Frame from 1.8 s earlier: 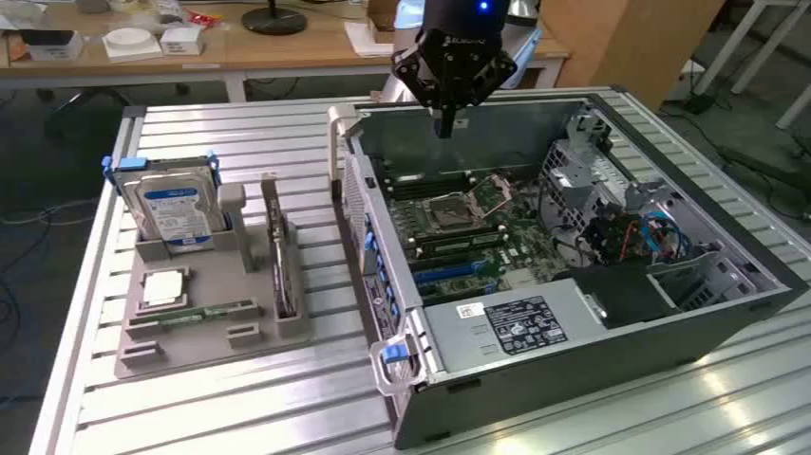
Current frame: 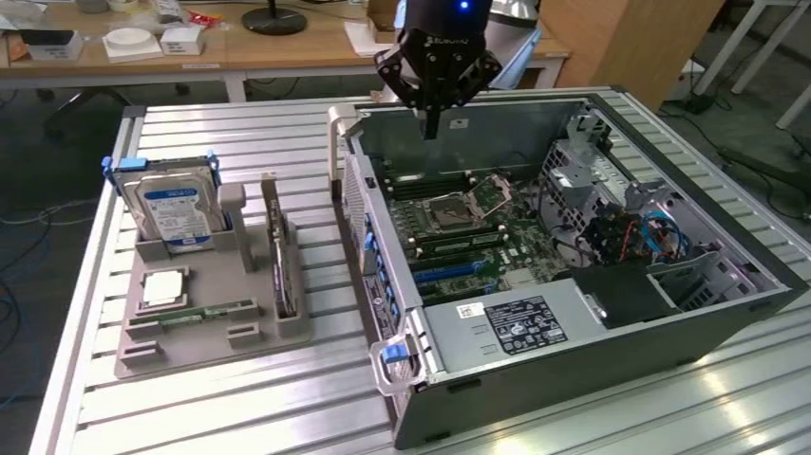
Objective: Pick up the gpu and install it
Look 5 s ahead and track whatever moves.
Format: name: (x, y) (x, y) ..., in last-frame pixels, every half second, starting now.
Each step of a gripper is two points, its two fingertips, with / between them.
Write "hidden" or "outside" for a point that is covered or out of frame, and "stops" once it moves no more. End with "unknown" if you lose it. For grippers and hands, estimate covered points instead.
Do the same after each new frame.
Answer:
gripper: (426, 136)/(426, 136) (420, 137)/(419, 137) (415, 137)/(414, 137) (409, 138)/(409, 138) (404, 138)/(403, 138) (398, 139)/(397, 139) (391, 139)/(391, 139) (385, 140)/(385, 140) (378, 140)/(378, 140) (371, 141)/(370, 141) (363, 142)/(363, 142)

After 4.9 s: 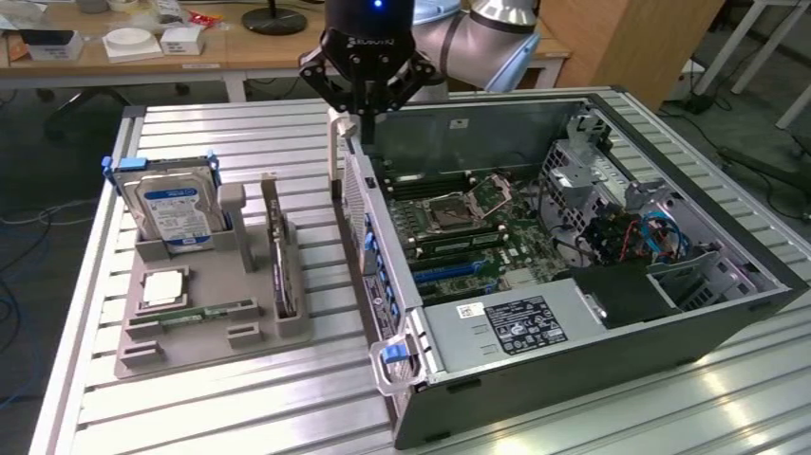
gripper: (365, 142)/(364, 142) (358, 142)/(358, 142) (351, 143)/(351, 143) (342, 144)/(342, 144) (333, 144)/(333, 144) (326, 145)/(326, 145) (319, 146)/(319, 146) (312, 147)/(312, 147) (305, 147)/(305, 147) (298, 148)/(298, 148) (291, 149)/(291, 149)

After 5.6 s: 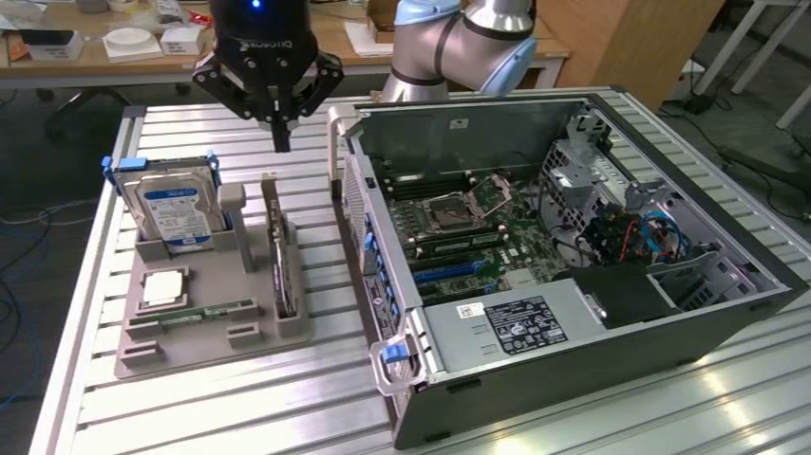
gripper: (282, 150)/(282, 150) (272, 151)/(272, 151) (262, 152)/(262, 152) (255, 153)/(254, 153) (255, 153)/(254, 153) (255, 153)/(254, 153) (258, 153)/(251, 153) (268, 152)/(240, 153) (276, 150)/(232, 153) stops

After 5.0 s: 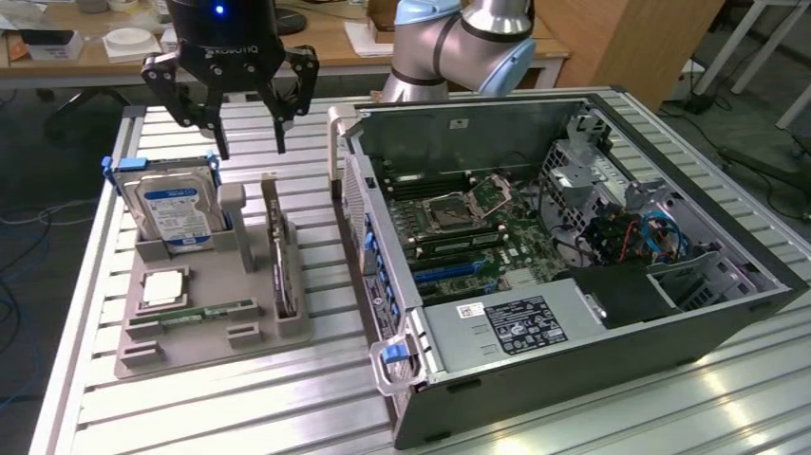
gripper: (278, 151)/(228, 157) (279, 158)/(229, 164) (280, 163)/(230, 169) (280, 166)/(230, 172) (280, 170)/(231, 177) (280, 172)/(231, 181) (280, 177)/(231, 185) (281, 182)/(233, 191) (282, 187)/(234, 196) (282, 191)/(235, 199) (283, 194)/(236, 202)

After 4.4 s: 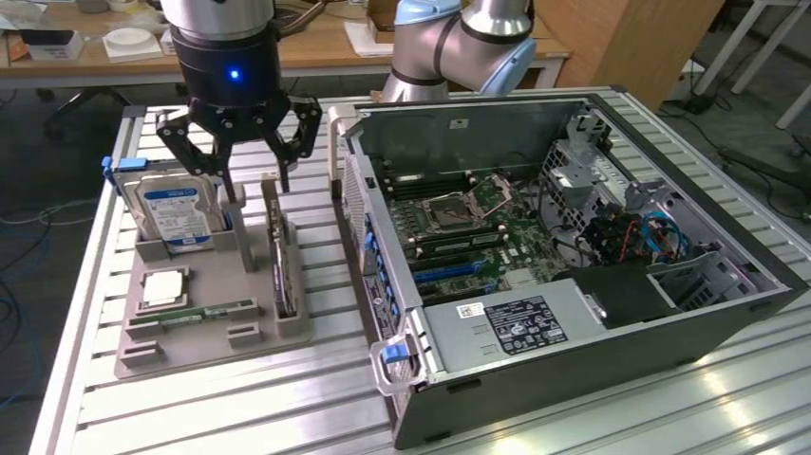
gripper: (282, 190)/(235, 199) (283, 194)/(235, 202) (283, 197)/(236, 205) (284, 201)/(237, 209) (284, 204)/(238, 212) (285, 208)/(239, 215) (285, 211)/(240, 219) (286, 216)/(241, 223) (287, 221)/(241, 229) (287, 226)/(243, 234) (288, 232)/(244, 240)

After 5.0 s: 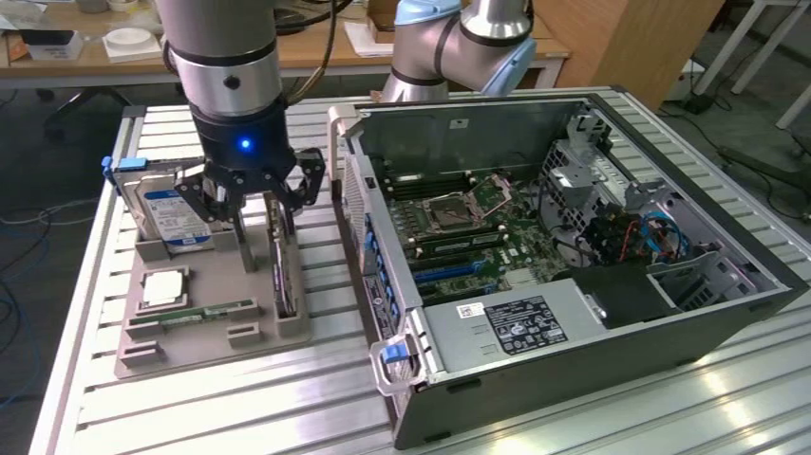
gripper: (288, 232)/(244, 240) (290, 237)/(246, 245) (291, 242)/(248, 250) (292, 246)/(249, 254) (292, 250)/(250, 258) (293, 254)/(251, 262) (294, 258)/(252, 266) (294, 262)/(254, 270) stops

